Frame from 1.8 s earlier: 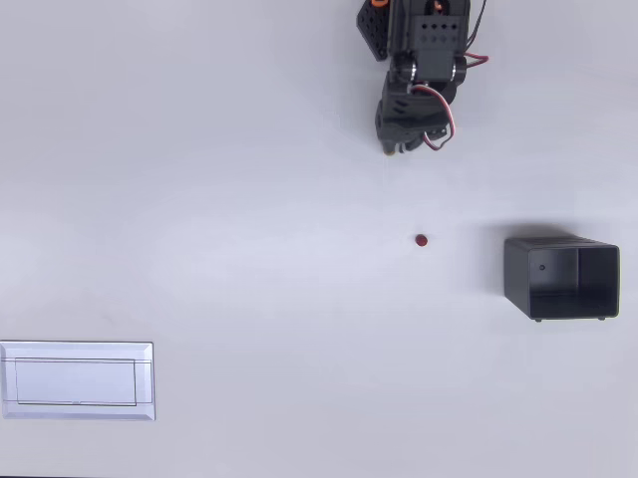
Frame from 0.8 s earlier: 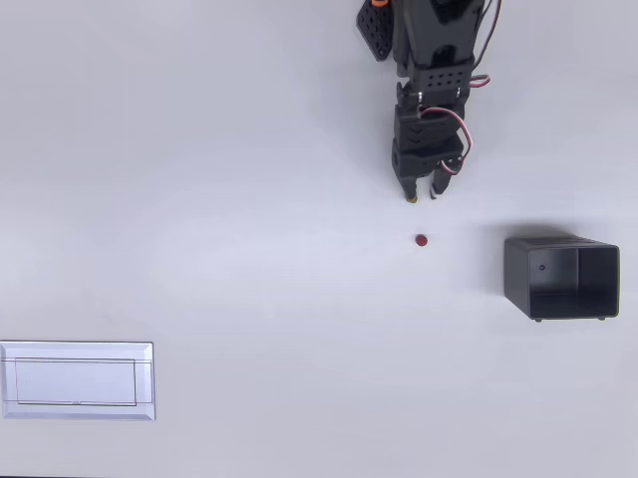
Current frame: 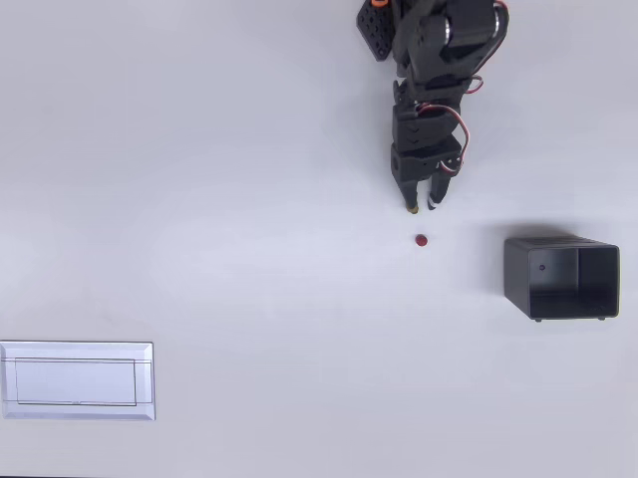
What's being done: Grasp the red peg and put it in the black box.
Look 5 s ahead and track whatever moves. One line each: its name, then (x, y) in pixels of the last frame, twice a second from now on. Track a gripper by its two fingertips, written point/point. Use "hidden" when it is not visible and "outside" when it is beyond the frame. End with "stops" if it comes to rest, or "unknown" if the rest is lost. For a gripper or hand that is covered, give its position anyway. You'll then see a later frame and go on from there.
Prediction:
red peg: (422, 240) (422, 240) (422, 240) (422, 240) (422, 240) (422, 240) (422, 240) (422, 240) (418, 241) (434, 248) (460, 256)
black robot gripper: (415, 212)/(431, 208) (415, 211)/(426, 209) (416, 216)/(454, 211) (412, 234)/(454, 229) (410, 247)/(455, 241) (406, 248)/(451, 243) (406, 247)/(451, 242) (406, 247)/(438, 245) (406, 247)/(426, 247) (426, 253)/(441, 250) (495, 274)/(509, 268)

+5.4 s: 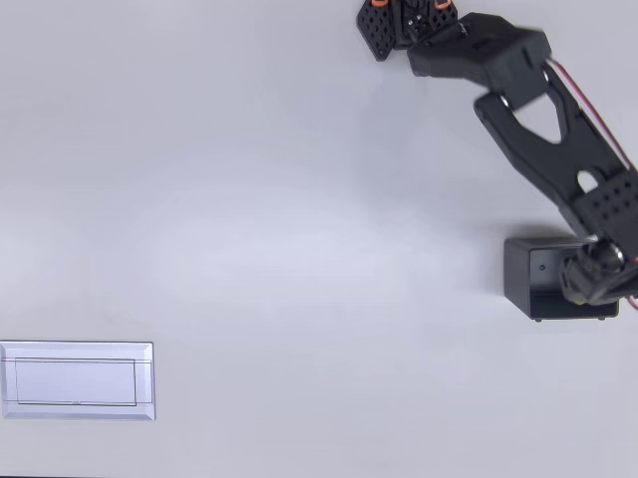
black robot gripper: (581, 302)/(594, 294) (579, 294)/(602, 279) (566, 287)/(591, 274) (541, 277)/(563, 266) (513, 265)/(533, 259) (485, 254)/(502, 251) (414, 171)/(423, 168) (394, 138)/(402, 136) stops

